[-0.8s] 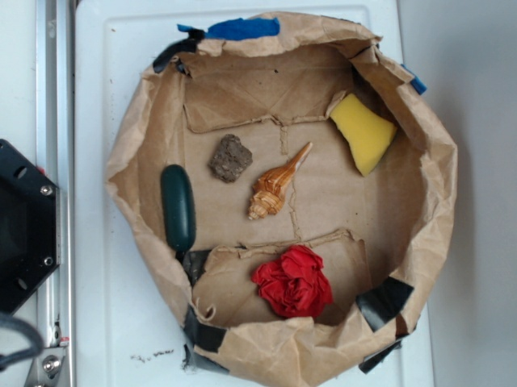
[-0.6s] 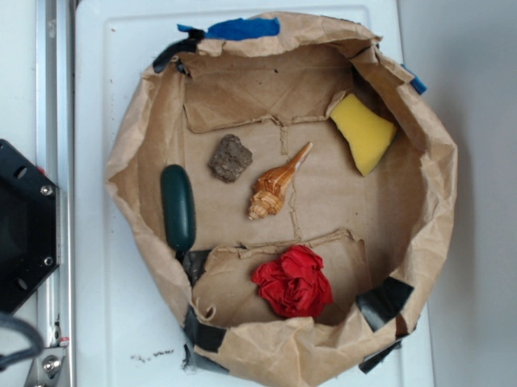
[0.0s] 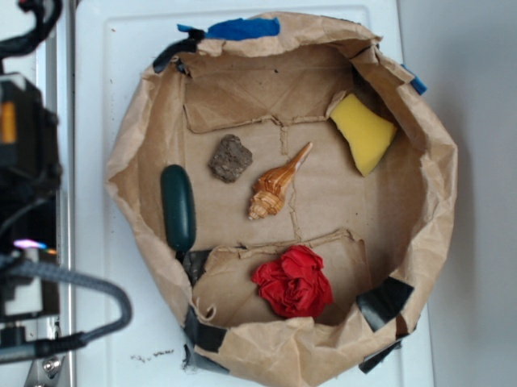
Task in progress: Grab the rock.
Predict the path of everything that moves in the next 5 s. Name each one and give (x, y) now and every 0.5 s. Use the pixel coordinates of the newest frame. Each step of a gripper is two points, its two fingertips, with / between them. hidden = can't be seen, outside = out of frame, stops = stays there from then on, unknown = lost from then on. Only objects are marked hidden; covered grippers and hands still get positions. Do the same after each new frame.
black robot gripper: outside (58, 155)/(145, 158) (206, 143)/(287, 163) (238, 125)/(307, 155) (244, 121)/(311, 153) (239, 137)/(300, 166) (229, 153)/(288, 177) (209, 134)/(269, 157) (199, 127)/(260, 148) (201, 131)/(262, 150) (204, 138)/(263, 155)

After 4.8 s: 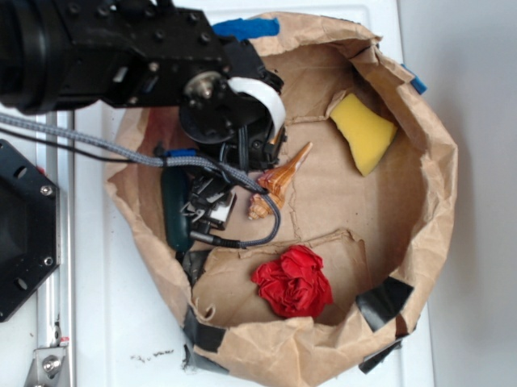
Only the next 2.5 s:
black robot gripper: (203, 134)/(263, 152) (205, 143)/(262, 160) (208, 150)/(258, 165) (212, 154)/(249, 168) (211, 159)/(246, 171) (239, 177)/(277, 185)

